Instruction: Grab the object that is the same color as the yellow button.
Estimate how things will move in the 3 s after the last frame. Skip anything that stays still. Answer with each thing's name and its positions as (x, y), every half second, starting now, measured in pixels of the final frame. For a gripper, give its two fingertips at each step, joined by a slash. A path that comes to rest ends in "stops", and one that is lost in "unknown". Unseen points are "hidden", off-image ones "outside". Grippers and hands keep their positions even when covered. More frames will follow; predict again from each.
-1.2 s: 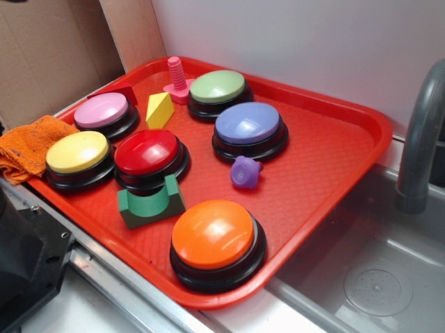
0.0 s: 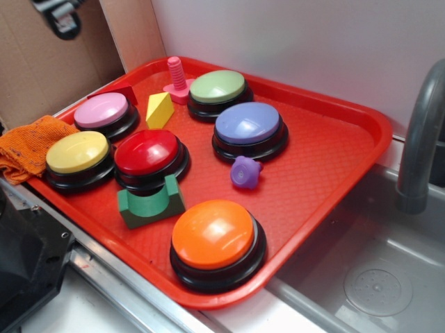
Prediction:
yellow triangular block: (159, 110) (159, 110) (159, 110) (159, 110) (156, 113) (151, 117) (149, 119)
robot's right gripper: (60, 21)/(77, 38) (108, 53)/(122, 69) (137, 76)/(152, 92) (153, 85)/(170, 102) (160, 97)/(176, 115) (165, 106)/(177, 120) (164, 107)/(176, 120)

